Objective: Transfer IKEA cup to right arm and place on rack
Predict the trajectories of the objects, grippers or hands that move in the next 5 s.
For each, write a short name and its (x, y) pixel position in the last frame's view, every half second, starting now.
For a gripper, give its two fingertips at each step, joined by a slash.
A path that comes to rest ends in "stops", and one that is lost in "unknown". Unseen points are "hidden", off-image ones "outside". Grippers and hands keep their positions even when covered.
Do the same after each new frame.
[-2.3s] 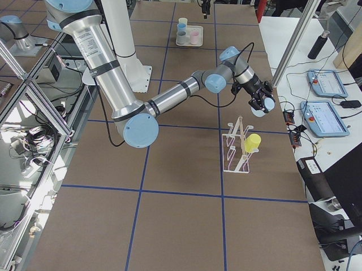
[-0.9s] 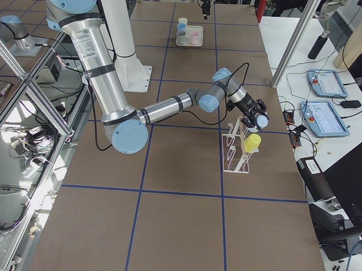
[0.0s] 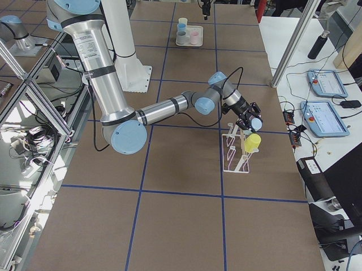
light blue cup: (253, 125) (250, 128) (250, 130) stops
robot's left gripper: (210, 15)/(207, 19) (210, 15)/(207, 19) (210, 15)/(207, 19) (210, 15)/(207, 19) (210, 14)/(207, 19) (209, 14)/(207, 19) (204, 20)/(203, 24) (199, 26)/(197, 31) (196, 30)/(196, 32) stops
robot's right gripper: (254, 132)/(261, 123) (253, 132)/(260, 124) (252, 133)/(259, 122) (253, 125)/(260, 114) (244, 110)/(255, 99) (227, 96)/(241, 92) (212, 84)/(225, 86) (207, 81)/(219, 84) stops

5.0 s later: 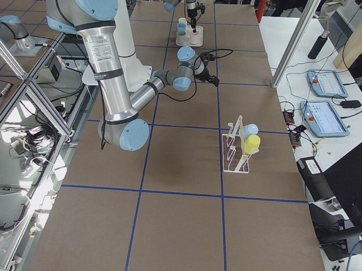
pink cup: (194, 38) (196, 34) (197, 31) (198, 29) (193, 39) (189, 49) (186, 57) (187, 60) stops
robot's left gripper: (196, 31)/(196, 31) (198, 25)/(198, 25) (199, 21)/(199, 21) (198, 27)/(198, 26) (191, 41)/(191, 41) (187, 50)/(187, 50) (185, 55)/(185, 54) (187, 58)/(187, 58) stops
robot's right gripper: (205, 82)/(217, 85) (200, 79)/(211, 82) (193, 74)/(205, 77) (186, 68)/(198, 71) (183, 66)/(195, 69) (182, 66)/(194, 69) (181, 66)/(193, 69) (180, 65)/(192, 68) stops

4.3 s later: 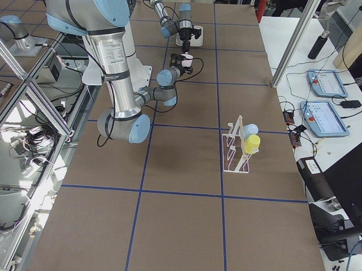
pink cup: (187, 61) (187, 61) (187, 61) (195, 69) (204, 76) (212, 79) (228, 82) (244, 90) (256, 107) (266, 123) (265, 136)
robot's left gripper: (187, 58)/(187, 58) (187, 58)/(187, 57) (189, 55)/(191, 52) (197, 51)/(199, 50) (198, 40)/(198, 42) (202, 26)/(200, 29) (204, 18)/(202, 22) stops
robot's right gripper: (182, 64)/(191, 67) (182, 64)/(190, 66) (182, 64)/(191, 67) (189, 73)/(198, 75) (200, 82)/(208, 82) (210, 84)/(219, 81) (228, 88)/(238, 80) (247, 97)/(256, 87) (261, 112)/(269, 101) (268, 131)/(275, 121) (269, 146)/(275, 135)

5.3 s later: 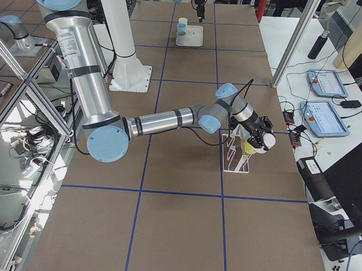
pink cup: (264, 143) (263, 146) (261, 148) (260, 149) (259, 150) (258, 150) (258, 150) (258, 150) (258, 150) (258, 150) (254, 153)
robot's right gripper: (267, 150)/(273, 139) (265, 152)/(271, 142) (264, 154)/(269, 144) (263, 155)/(269, 144) (262, 155)/(268, 145) stops

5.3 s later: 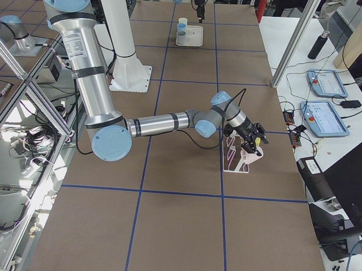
robot's left gripper: (204, 19)/(202, 22) (204, 19)/(202, 22) (204, 18)/(202, 21) (204, 14)/(201, 18) (201, 11)/(197, 15) (195, 8)/(192, 13) (193, 9)/(190, 14) (191, 12)/(188, 17) (189, 15)/(186, 19) (187, 17)/(186, 20) (186, 19)/(186, 19)
robot's right gripper: (260, 155)/(266, 144) (264, 143)/(271, 128) (260, 132)/(272, 117) (245, 124)/(262, 116) (230, 108)/(246, 109) (214, 101)/(228, 105) (205, 98)/(218, 103) stops

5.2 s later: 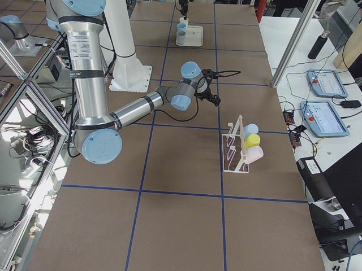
cream cup: (184, 23) (189, 18) (197, 14) (206, 10) (205, 22) (203, 37) (199, 45) (196, 53) (195, 57) stops
robot's left gripper: (187, 18)/(187, 18) (192, 11)/(192, 11) (203, 4)/(203, 5) (208, 4)/(208, 4) (207, 18)/(207, 17) (202, 35)/(202, 35) (199, 47)/(199, 47) (195, 51)/(196, 51) (194, 54)/(194, 54) stops
robot's right gripper: (203, 100)/(216, 105) (201, 98)/(214, 103) (198, 89)/(211, 94) (194, 79)/(207, 83) (191, 72)/(203, 75) (190, 69)/(202, 73) (188, 65)/(201, 68) (188, 64)/(200, 67) stops

